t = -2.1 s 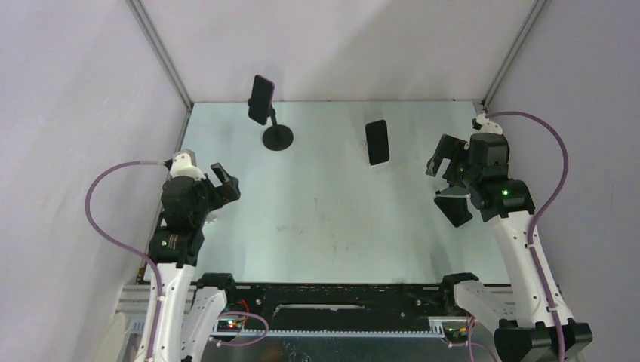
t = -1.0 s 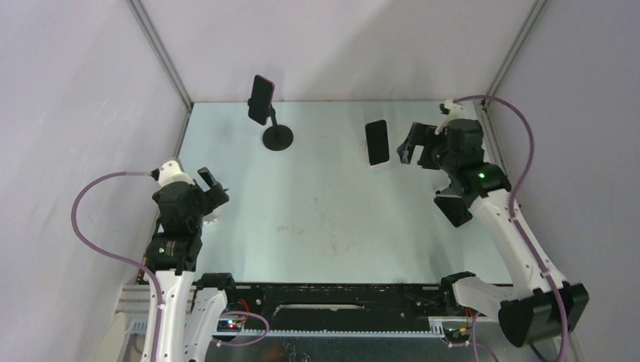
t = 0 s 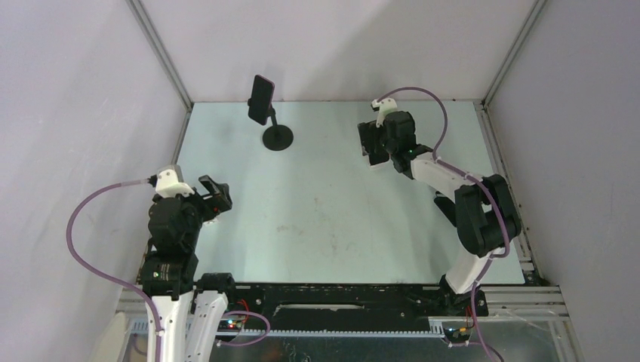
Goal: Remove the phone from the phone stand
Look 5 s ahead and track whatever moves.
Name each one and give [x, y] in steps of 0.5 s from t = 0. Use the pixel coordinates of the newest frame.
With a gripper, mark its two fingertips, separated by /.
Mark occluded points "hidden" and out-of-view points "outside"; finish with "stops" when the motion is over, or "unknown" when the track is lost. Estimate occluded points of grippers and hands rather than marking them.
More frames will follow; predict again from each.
black phone: [377, 142] [377, 142] [377, 142] [377, 142] [378, 134] [369, 138] [353, 165] [350, 201] [353, 222] [354, 229] [355, 230]
robot's right gripper: [363, 141]/[389, 133] [366, 144]/[391, 136] [363, 143]/[386, 135] [366, 144]/[385, 138] [369, 135]/[389, 129] [358, 137]/[379, 131] [340, 163]/[362, 158] [339, 203]/[361, 198] [342, 224]/[364, 220] stops

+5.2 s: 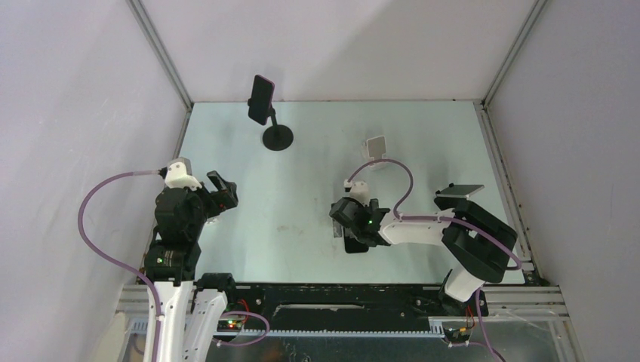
robot's right gripper: [340, 226]/[366, 222] [340, 211]/[366, 207] [388, 179]/[416, 184] [447, 170]/[474, 187] [470, 171]/[493, 195] [473, 174]/[491, 195] [474, 178]/[486, 195] [473, 182]/[481, 194] [472, 180]/[477, 188] [470, 186]/[472, 189] [470, 182]/[471, 184]

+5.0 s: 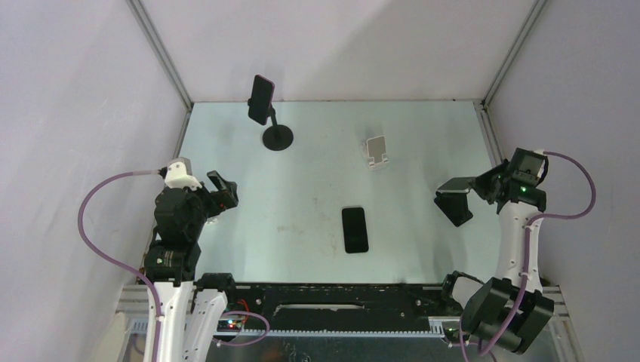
black phone with pale edge: [460, 184] [411, 170] [335, 193] [319, 220] [317, 236] [318, 237] stops
robot's right gripper: [470, 181]/[471, 182] [422, 161]/[424, 162] [334, 182]/[335, 182] [308, 217]/[308, 216] [315, 225]/[316, 224] [317, 226]/[319, 220] [316, 225]/[318, 217] [319, 228]/[322, 219] [318, 229]/[324, 217] [325, 205]/[337, 187] [317, 176]/[341, 161]

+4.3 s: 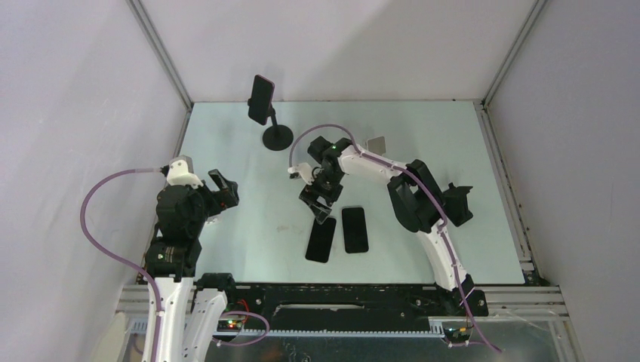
robot's left gripper: [207, 193]/[235, 183] [206, 193]/[235, 183] [190, 202]/[218, 187] [176, 206]/[203, 186] [175, 208]/[202, 188] [180, 206]/[207, 188] [182, 205]/[209, 187] stops
robot's right gripper: [320, 222]/[329, 206] [323, 174]/[344, 155] [304, 190]/[328, 178] [277, 204]/[301, 194] [238, 187]/[258, 190] [223, 178]/[240, 186] [224, 181]/[238, 188] [221, 181]/[233, 187] [219, 183]/[230, 188] [215, 183]/[226, 188] [212, 184]/[224, 189]

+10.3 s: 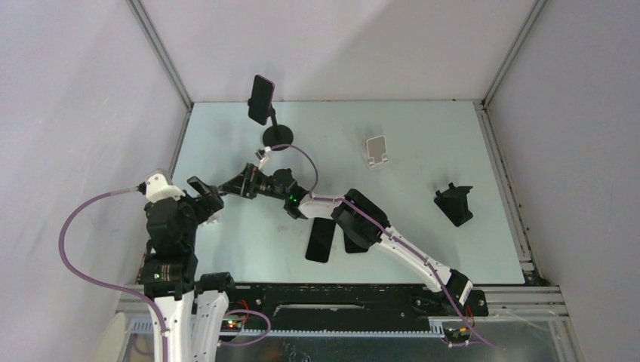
robot's right gripper: [219, 187]/[227, 190] [217, 188]/[225, 190] [215, 187]/[223, 188] [219, 187]/[226, 188] [220, 190]/[227, 190] [221, 189]/[227, 189] [229, 190]/[234, 190] [233, 189]/[239, 189] [231, 189]/[237, 188] [226, 185]/[232, 184] [225, 188]/[234, 187]

